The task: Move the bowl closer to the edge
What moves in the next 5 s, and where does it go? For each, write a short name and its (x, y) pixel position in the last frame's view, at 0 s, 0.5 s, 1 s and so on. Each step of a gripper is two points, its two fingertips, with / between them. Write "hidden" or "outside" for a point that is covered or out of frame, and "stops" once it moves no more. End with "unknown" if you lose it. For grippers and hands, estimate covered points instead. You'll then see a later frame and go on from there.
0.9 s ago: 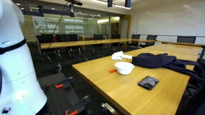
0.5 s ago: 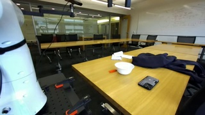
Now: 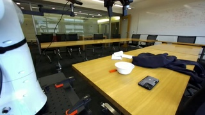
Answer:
white bowl: (124, 68) (124, 68) (124, 68) (124, 68) (124, 68) (125, 68) (128, 67) (126, 64) (123, 73) (121, 76) (120, 80)
gripper: (124, 16)/(111, 17) (116, 39)/(107, 39) (123, 52)/(114, 54) (123, 60)/(115, 61) (124, 67)/(117, 68) (121, 68)/(119, 68) (121, 67)/(121, 67) (120, 63)/(120, 63) (120, 71)/(119, 71) (119, 76)/(119, 76) (118, 77)/(118, 77)

